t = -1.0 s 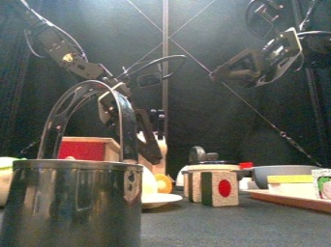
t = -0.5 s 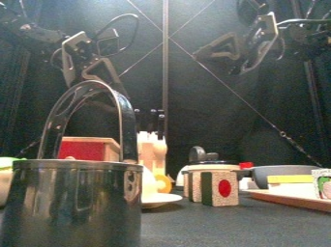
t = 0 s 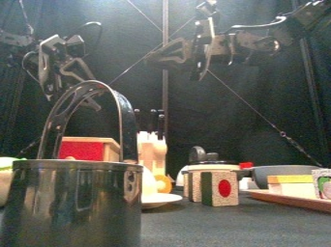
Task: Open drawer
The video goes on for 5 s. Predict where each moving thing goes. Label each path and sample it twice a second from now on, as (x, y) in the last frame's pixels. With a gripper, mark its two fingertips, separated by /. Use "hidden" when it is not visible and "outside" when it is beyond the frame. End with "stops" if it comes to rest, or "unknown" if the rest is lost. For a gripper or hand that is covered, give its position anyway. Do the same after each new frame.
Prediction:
left gripper: (98, 88)/(100, 109) (90, 112)/(82, 130) (79, 118)/(70, 135) (72, 128)/(62, 145) (73, 136)/(59, 152) (75, 143)/(57, 157) (77, 151)/(57, 161) (79, 157)/(60, 164) (79, 161)/(63, 166) (79, 161)/(65, 165) (74, 158)/(61, 163)
right gripper: (144, 58)/(146, 61) (105, 62)/(108, 65) (106, 93)/(108, 95) (110, 117)/(113, 120) (111, 127)/(114, 129) (111, 133)/(115, 135) (112, 137)/(115, 138) stops

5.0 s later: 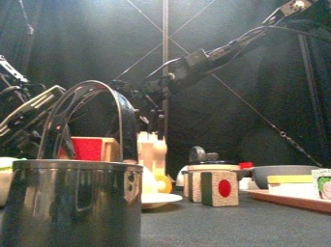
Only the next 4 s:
wooden drawer with red front: (81, 157) (70, 155) (68, 155) (65, 155) (62, 155) (57, 155) (53, 155) stops
left gripper: (73, 158)/(61, 162) (53, 156)/(43, 160) (50, 156)/(40, 159) (46, 156)/(36, 159) (41, 155)/(32, 158) (31, 152)/(22, 156) (23, 148)/(13, 155) (23, 139)/(10, 154) (24, 133)/(9, 154)

